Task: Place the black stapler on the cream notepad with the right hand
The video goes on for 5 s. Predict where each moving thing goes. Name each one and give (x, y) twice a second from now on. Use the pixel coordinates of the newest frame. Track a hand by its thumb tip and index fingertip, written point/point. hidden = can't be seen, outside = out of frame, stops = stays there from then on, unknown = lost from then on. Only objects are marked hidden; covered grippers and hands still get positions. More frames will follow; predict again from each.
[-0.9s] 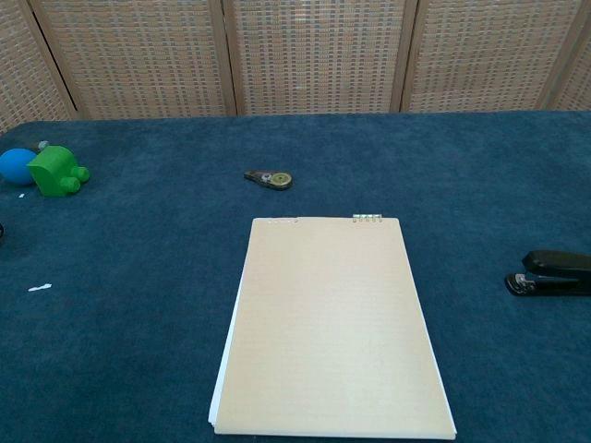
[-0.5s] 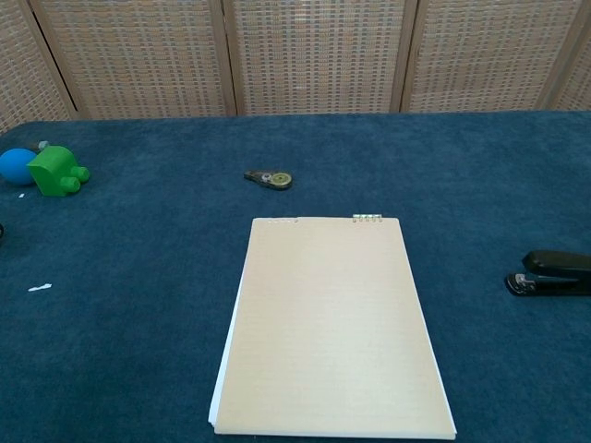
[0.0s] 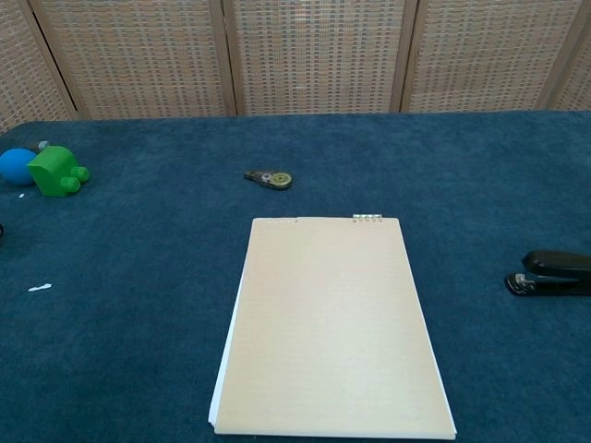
black stapler: (563, 274) (563, 274) (563, 274) (563, 274) (563, 274) (557, 267) (472, 274) (374, 291) (308, 317) (312, 339) (314, 334)
right robot hand: outside outside outside outside (563, 303)/(541, 254) (561, 286)/(550, 250) (479, 291)/(467, 258) (379, 309)/(371, 276) (311, 333)/(299, 290) (340, 336)/(300, 255) (457, 282)/(407, 195)

